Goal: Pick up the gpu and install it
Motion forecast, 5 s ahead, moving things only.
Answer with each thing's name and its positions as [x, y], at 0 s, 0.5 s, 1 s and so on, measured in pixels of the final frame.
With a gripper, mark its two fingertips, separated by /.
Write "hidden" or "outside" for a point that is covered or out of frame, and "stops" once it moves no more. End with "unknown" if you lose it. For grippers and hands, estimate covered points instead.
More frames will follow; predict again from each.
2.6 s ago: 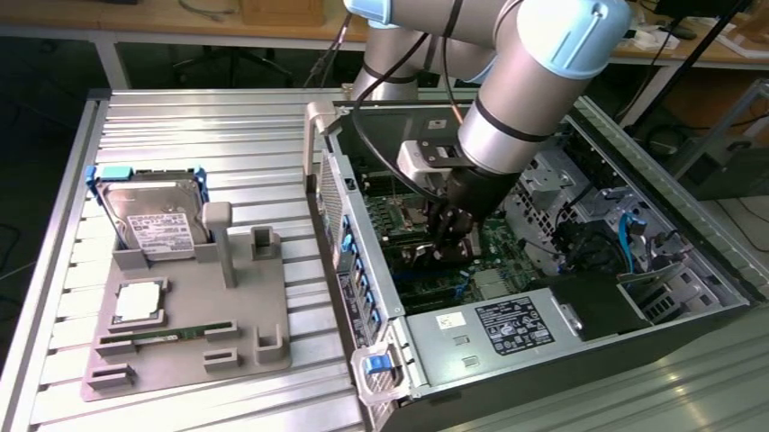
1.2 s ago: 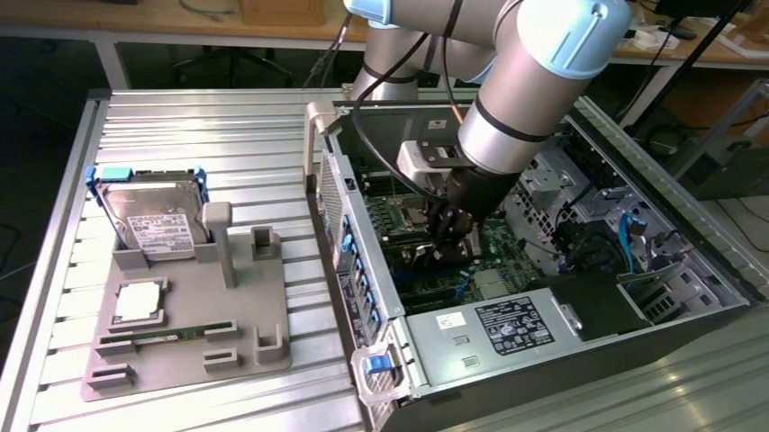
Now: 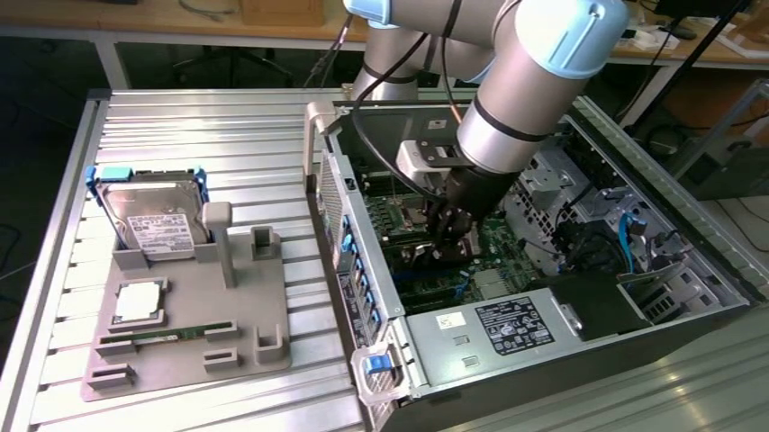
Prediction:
gripper: [423, 249]/[427, 260] [422, 250]/[426, 261] [421, 254]/[425, 265] [419, 254]/[423, 265] [418, 253]/[422, 266] [417, 249]/[424, 270] [420, 240]/[428, 264] [423, 232]/[432, 256] [424, 230]/[433, 252] [426, 237]/[430, 246] [428, 241]/[428, 242]

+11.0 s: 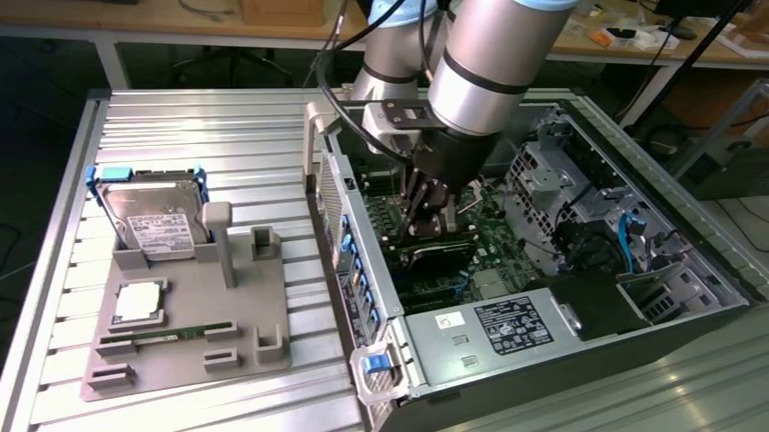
gripper: [405, 237]/[405, 237] [399, 237]/[399, 238] [392, 237]/[393, 238] [386, 238]/[386, 238] [380, 237]/[380, 237] [373, 238]/[373, 238] [373, 238]/[373, 238] [378, 232]/[378, 233] [392, 231]/[393, 232] [405, 233]/[405, 233] [415, 234]/[415, 235]

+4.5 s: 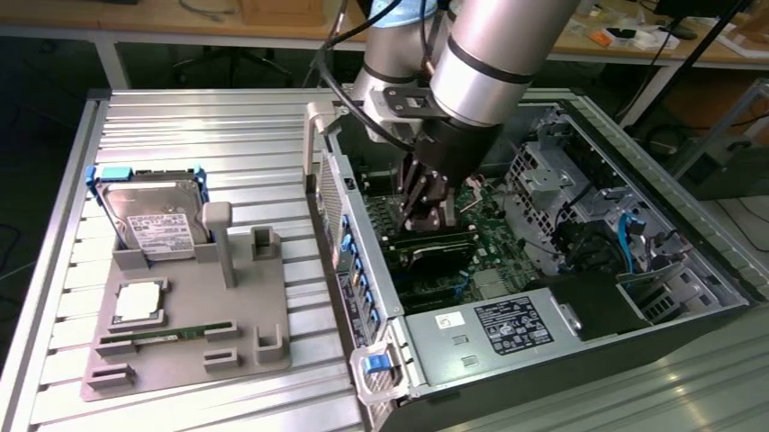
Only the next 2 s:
gripper: [405, 233]/[405, 233] [415, 234]/[415, 235] [419, 238]/[419, 238] [418, 242]/[418, 243] [417, 246]/[417, 246]

